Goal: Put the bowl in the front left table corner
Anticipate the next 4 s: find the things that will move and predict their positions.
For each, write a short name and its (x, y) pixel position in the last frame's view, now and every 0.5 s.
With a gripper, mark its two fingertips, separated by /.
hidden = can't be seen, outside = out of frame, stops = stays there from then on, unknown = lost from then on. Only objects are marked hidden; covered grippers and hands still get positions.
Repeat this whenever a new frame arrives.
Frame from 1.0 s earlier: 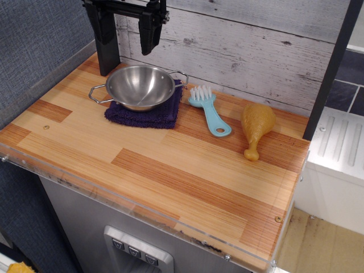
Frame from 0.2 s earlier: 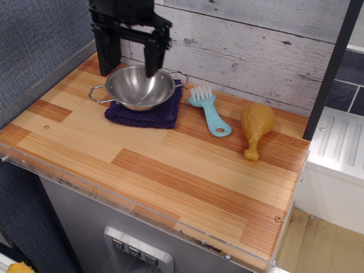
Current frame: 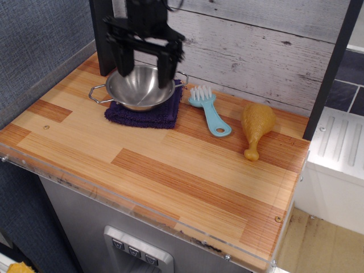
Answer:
steel bowl with handles: (140, 88) (140, 88) (140, 88) (146, 90) (151, 90) (74, 94) (45, 119) stops
black robot gripper: (125, 76)/(163, 88) (143, 91)/(178, 105) (155, 103)/(185, 119) (160, 103)/(173, 113) (163, 83)/(171, 88) (85, 83)/(94, 89) (55, 107)/(64, 113) (57, 94)/(76, 99) (59, 80)/(89, 84)

